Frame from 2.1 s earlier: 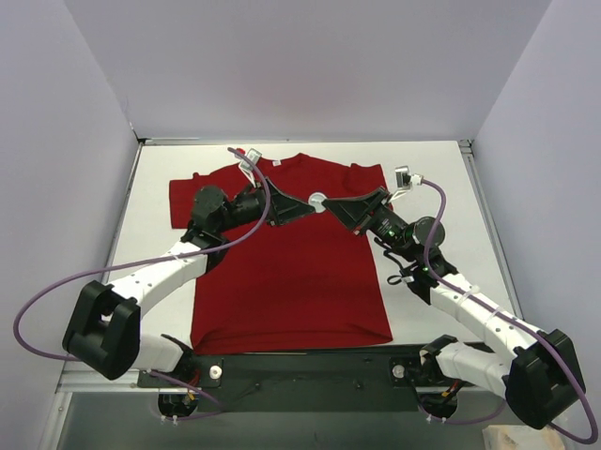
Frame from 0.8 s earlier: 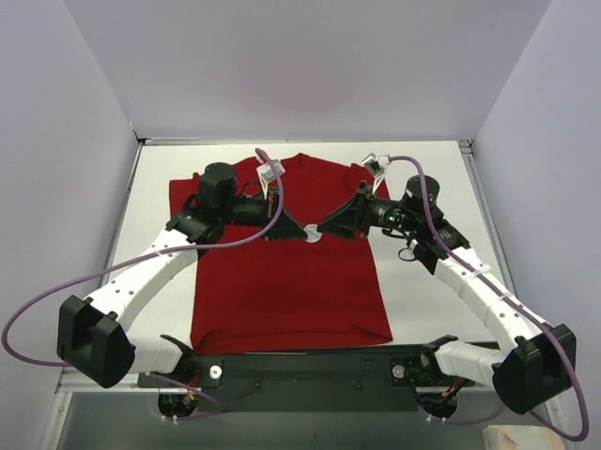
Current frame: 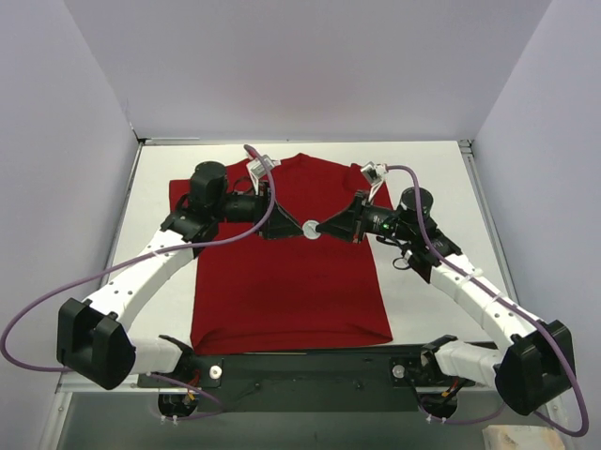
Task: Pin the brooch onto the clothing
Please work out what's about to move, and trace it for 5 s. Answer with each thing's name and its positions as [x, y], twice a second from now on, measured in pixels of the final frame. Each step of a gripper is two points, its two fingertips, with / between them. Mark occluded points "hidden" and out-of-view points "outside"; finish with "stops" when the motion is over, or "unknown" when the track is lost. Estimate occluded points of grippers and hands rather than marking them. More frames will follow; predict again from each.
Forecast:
round white brooch: [312, 229] [309, 218] [307, 213] [305, 213] [303, 213] [303, 211] [303, 209] [305, 214] [303, 212] [297, 210] [290, 208]
robot's left gripper: [298, 223]/[303, 230] [293, 207]/[296, 213] [302, 212]/[304, 214] [304, 213]/[304, 213] [299, 214]/[299, 214] [299, 214]/[299, 214] [301, 211]/[301, 211] [302, 216]/[302, 216] [300, 215]/[300, 215] [293, 212]/[293, 212] [287, 210]/[287, 210]
robot's right gripper: [317, 226]/[318, 225] [316, 212]/[317, 211] [313, 211]/[314, 211] [308, 211]/[312, 207] [305, 213]/[309, 209] [304, 212]/[305, 212] [305, 210]/[305, 210] [305, 216]/[307, 215] [313, 224]/[325, 212] [321, 216]/[334, 207] [319, 218]/[333, 209]

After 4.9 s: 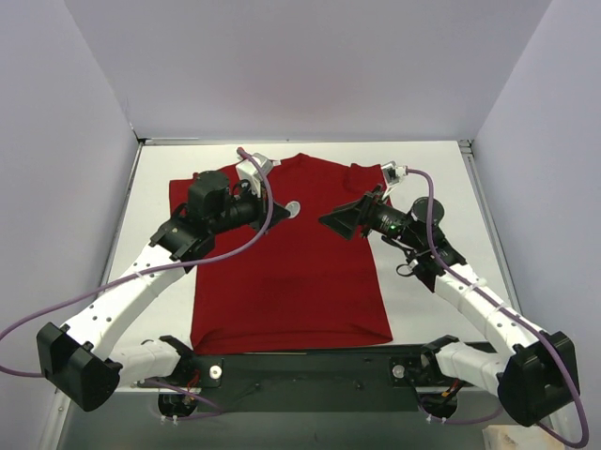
round white brooch: [292, 209] [279, 202] hidden hidden hidden hidden hidden hidden hidden hidden hidden
robot's left gripper: [289, 211]/[289, 211] [276, 205]/[276, 205] [264, 200]/[264, 200] [246, 195]/[246, 195] [230, 188]/[230, 188] [228, 194]/[228, 194] [239, 199]/[239, 199] [249, 201]/[249, 201] [229, 195]/[229, 195] [234, 198]/[234, 198] [243, 200]/[243, 200]
robot's right gripper: [320, 217]/[333, 209] [318, 221]/[333, 214] [320, 223]/[337, 223] [322, 217]/[341, 222] [325, 220]/[347, 227] [327, 222]/[350, 230] [328, 222]/[351, 229] stops

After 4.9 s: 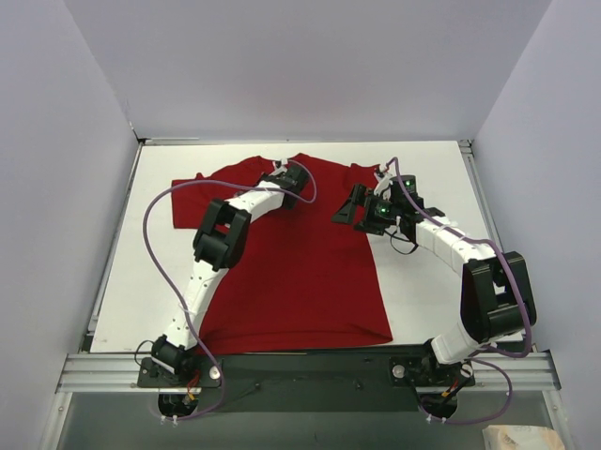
round white brooch: hidden hidden hidden hidden hidden [262, 194] [274, 204] [281, 215] [284, 217] stops
red T-shirt: [286, 251] [288, 251] [289, 252] [290, 253] [291, 254] [293, 258] [295, 263] [298, 266] stops
robot's left gripper: [238, 199]/[238, 199] [251, 198]/[251, 198] [247, 195]/[247, 195] [250, 195]/[250, 195] [250, 197]/[250, 197] [259, 194]/[259, 194] [270, 212]/[270, 212] [280, 218]/[280, 218] stops
robot's right gripper: [332, 219]/[354, 227] [332, 220]/[355, 227] [329, 220]/[351, 227] [315, 222]/[337, 227] [309, 220]/[331, 224] [306, 217]/[325, 219] [295, 213]/[313, 207] [288, 213]/[304, 202] [282, 220]/[296, 209] [283, 222]/[290, 216] [287, 221]/[291, 218]

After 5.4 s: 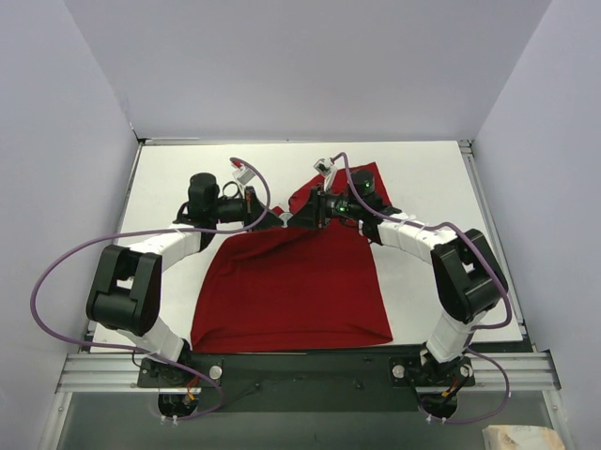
robot's right gripper: [287, 222]/[291, 220] [287, 227]/[290, 225] [290, 225]/[292, 224] [291, 225]/[293, 224] [293, 227]/[295, 226] [293, 225]/[295, 224] [291, 225]/[294, 224] [287, 224]/[289, 223] [286, 223]/[288, 223] [286, 222]/[287, 221] [295, 218]/[306, 208]

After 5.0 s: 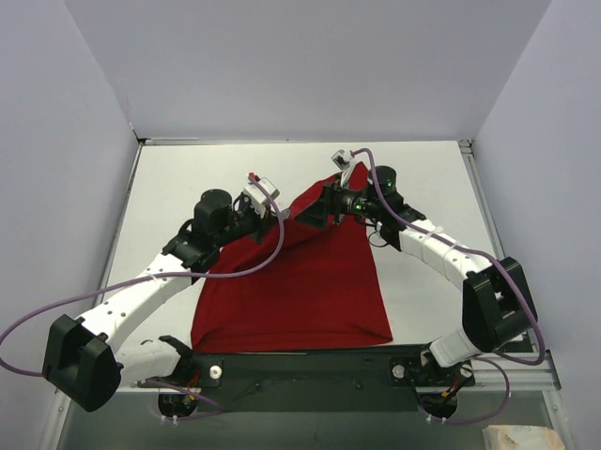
robot's right gripper: [295, 218]/[306, 209] [291, 221]/[301, 207] [289, 221]/[292, 215] [289, 219]/[291, 217] [288, 219]/[289, 217] [287, 217]/[288, 215] [286, 218]/[288, 217] [285, 217]/[287, 216] [282, 221]/[286, 215] [297, 215]/[305, 203] [292, 221]/[298, 207]

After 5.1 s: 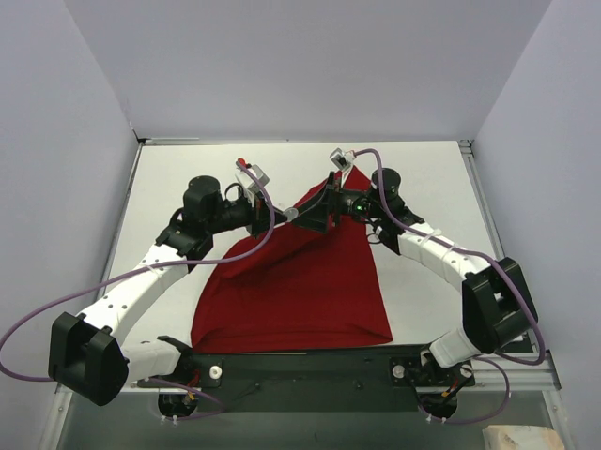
round white brooch: [291, 214] [290, 213] [290, 213] [288, 212] [286, 211] [285, 210] [283, 209] [283, 210] [282, 207] [271, 196] [263, 196]
robot's left gripper: [286, 215]/[286, 215] [286, 214]/[286, 214] [286, 215]/[286, 215] [285, 215]/[285, 215] [282, 213]/[282, 213] [280, 212]/[280, 212] [280, 211]/[280, 211] [279, 211]/[279, 211] [281, 212]/[281, 212] [266, 198]/[266, 198] [261, 200]/[261, 200]
robot's right gripper: [292, 220]/[298, 208] [292, 220]/[294, 214] [291, 218]/[292, 215] [289, 218]/[290, 216] [286, 216]/[288, 214] [283, 214]/[286, 213] [283, 213]/[286, 212] [283, 212]/[286, 212] [284, 209]/[300, 199] [297, 211]/[316, 202] [297, 216]/[316, 208]

